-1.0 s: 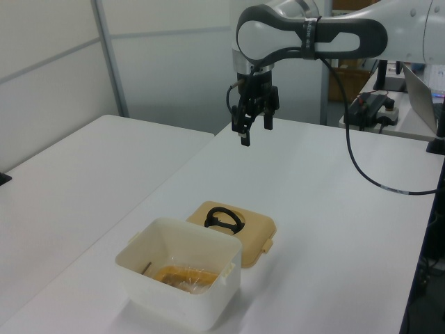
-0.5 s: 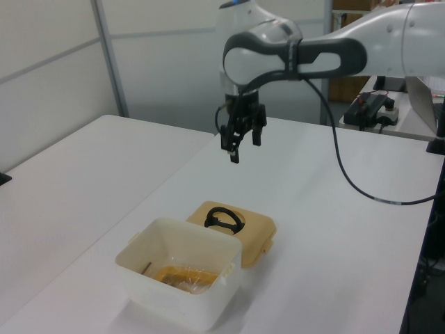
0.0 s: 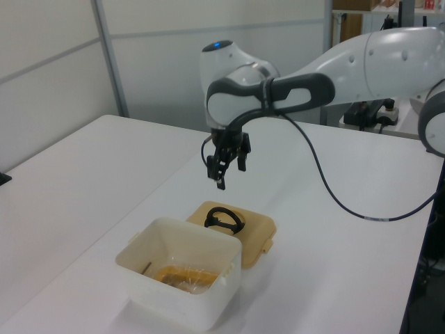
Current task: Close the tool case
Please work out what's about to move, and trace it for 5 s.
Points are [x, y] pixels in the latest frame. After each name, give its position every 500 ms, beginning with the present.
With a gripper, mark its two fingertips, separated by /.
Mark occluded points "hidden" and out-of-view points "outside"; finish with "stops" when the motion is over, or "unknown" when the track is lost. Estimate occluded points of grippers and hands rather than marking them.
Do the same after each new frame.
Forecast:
tan lid with black handle: [227, 233] [227, 233] [227, 233] [226, 233] [227, 230] [243, 193] [231, 184] [210, 206] [196, 233] [192, 247] [189, 252]
gripper: [242, 171]/[223, 188] [231, 192]/[212, 210] [229, 202]/[210, 222] [225, 214]/[217, 222] [222, 213]/[219, 215] [241, 172]/[239, 174] [229, 162]/[227, 164] [208, 181]/[205, 183] [191, 208]/[188, 211] [188, 222]/[185, 225] [186, 228]/[183, 231]

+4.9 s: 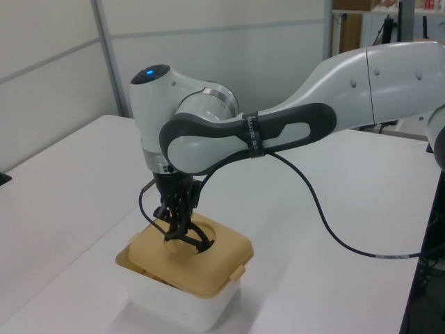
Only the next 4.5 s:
tan lid with black handle: [191, 252] [186, 252] [181, 250] stops
gripper: [187, 228]/[184, 231] [182, 227]/[179, 230] [173, 226]/[170, 229] [176, 225]/[164, 238] [183, 207]/[161, 233] [216, 173]/[196, 199] [238, 148]/[220, 171] [256, 129]/[239, 149] [268, 121]/[249, 139] [264, 123]/[245, 142]

